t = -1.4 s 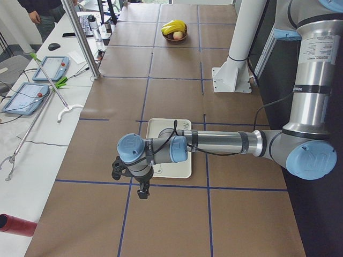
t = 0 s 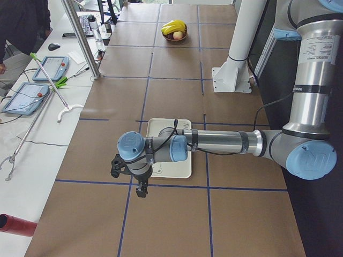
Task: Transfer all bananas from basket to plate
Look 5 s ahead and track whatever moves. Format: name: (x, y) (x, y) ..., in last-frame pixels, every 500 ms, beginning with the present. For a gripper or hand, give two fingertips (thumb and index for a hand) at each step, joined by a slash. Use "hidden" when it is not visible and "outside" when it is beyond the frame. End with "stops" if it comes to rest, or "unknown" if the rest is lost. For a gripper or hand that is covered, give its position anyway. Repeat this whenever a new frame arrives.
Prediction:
person's hand: (5, 69)/(3, 73) (9, 64)/(10, 70) (14, 59)/(18, 67) (20, 52)/(23, 59) (28, 44)/(27, 50) (35, 46)/(37, 49) stops
robot's left gripper: (146, 192)/(150, 172) (145, 191)/(149, 171) (145, 191)/(149, 171) (141, 182)/(144, 163) (139, 172)/(142, 154) (140, 164)/(143, 147) (144, 154)/(145, 138) (144, 144)/(144, 129) stops
robot's right gripper: outside outside outside outside (168, 5)/(167, 2) (172, 17)/(171, 13) (177, 26)/(175, 20) (179, 30)/(177, 24) (179, 31)/(178, 26) (179, 30)/(178, 27) (179, 24)/(178, 21)

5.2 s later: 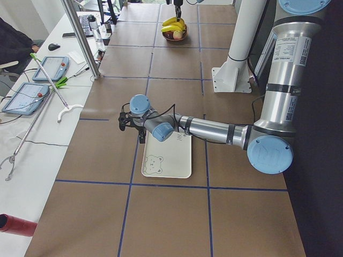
yellow banana: (174, 22) (173, 32) (173, 41) (172, 50) (171, 51) (170, 53) (171, 53) (172, 53) (171, 53) (162, 65) (155, 101)
robot's left gripper: (143, 140)/(143, 125) (137, 118)/(135, 104) (142, 91)/(137, 77) (149, 70)/(145, 57) (161, 59)/(157, 46) (166, 55)/(162, 42) (169, 55)/(165, 43) (168, 54)/(166, 48) (167, 54)/(165, 49) (156, 66)/(155, 61) (147, 100)/(146, 95)
robot's right gripper: (178, 22)/(178, 20) (174, 27)/(174, 26) (174, 39)/(174, 38) (177, 50)/(177, 50) (177, 51)/(176, 52) (177, 53)/(176, 53) (177, 52)/(177, 53) (178, 53)/(177, 53) (178, 50)/(177, 52) (177, 42)/(176, 45) (174, 38)/(174, 40)

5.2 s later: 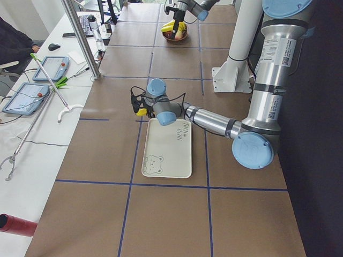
yellow banana: (153, 112) (157, 129) (160, 146) (163, 160) stops
robot's left gripper: (148, 114)/(147, 109) (157, 145)/(156, 140) (157, 159)/(156, 153) (158, 162)/(155, 149) (155, 153)/(153, 138) (155, 149)/(153, 135) stops
robot's right gripper: (173, 37)/(173, 39) (171, 36)/(172, 38) (171, 37)/(172, 38) (169, 34)/(170, 35) (169, 24)/(169, 22) (177, 20)/(176, 17) (178, 22)/(178, 19) (178, 24)/(178, 21) (179, 25)/(178, 22) (178, 25)/(178, 23) (177, 23)/(177, 21)

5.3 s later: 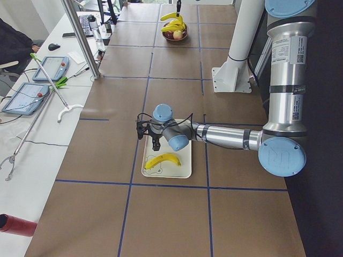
yellow banana: (172, 17) (171, 21) (165, 34) (168, 40) (172, 46) (175, 51) (174, 51) (173, 52) (172, 61) (171, 93) (169, 125)
robot's left gripper: (154, 148)/(152, 134) (154, 147)/(152, 133) (151, 121)/(148, 107) (155, 80)/(150, 67) (168, 59)/(162, 46) (173, 54)/(168, 42) (174, 53)/(171, 44) (172, 51)/(170, 46) (164, 60)/(162, 55) (158, 92)/(157, 87) (164, 128)/(163, 123)
robot's right gripper: (178, 17)/(178, 16) (179, 17)/(178, 16) (171, 34)/(171, 34) (177, 46)/(177, 46) (182, 49)/(182, 50) (183, 49)/(183, 50) (183, 49)/(183, 50) (184, 46)/(183, 47) (188, 39)/(187, 42) (184, 34)/(184, 34) (180, 29)/(180, 27)

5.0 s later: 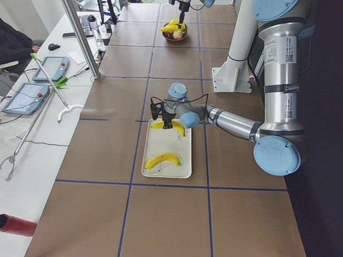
yellow banana: (169, 126) (168, 134) (167, 142) (166, 148) stops
yellow banana: (176, 24) (176, 24) (176, 24) (176, 24) (176, 24) (176, 24) (176, 24) (176, 24) (176, 24) (171, 21) (166, 18)
robot's left gripper: (164, 128)/(163, 123) (164, 146)/(163, 141) (164, 146)/(162, 137) (161, 136)/(159, 123) (159, 122)/(157, 109) (158, 119)/(156, 107) (158, 119)/(156, 106) (158, 119)/(156, 106) (158, 118)/(156, 106) (158, 117)/(156, 104) (157, 111)/(155, 98)
robot's right gripper: (180, 29)/(180, 26) (174, 22)/(174, 19) (172, 17)/(171, 14) (173, 17)/(172, 13) (177, 19)/(177, 15) (177, 20)/(178, 18) (180, 22)/(181, 20) (180, 24)/(181, 22) (180, 24)/(181, 23) (179, 18)/(179, 17) (174, 13)/(173, 13)

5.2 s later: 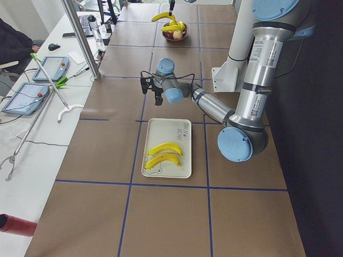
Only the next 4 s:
yellow banana: (164, 17) (162, 35) (162, 49) (164, 56) (166, 56) (167, 55) (166, 63) (162, 76) (157, 89)
robot's left gripper: (157, 105)/(154, 92) (158, 81)/(154, 69) (158, 67)/(153, 55) (156, 61)/(151, 49) (161, 61)/(156, 49) (164, 59)/(160, 49) (163, 56)/(161, 52) (161, 60)/(159, 56) (154, 86)/(152, 82)
robot's right gripper: (171, 16)/(170, 16) (167, 36)/(167, 36) (171, 51)/(171, 51) (174, 55)/(174, 55) (175, 55)/(175, 55) (175, 55)/(175, 54) (175, 52)/(175, 52) (178, 46)/(177, 46) (181, 40)/(181, 40)

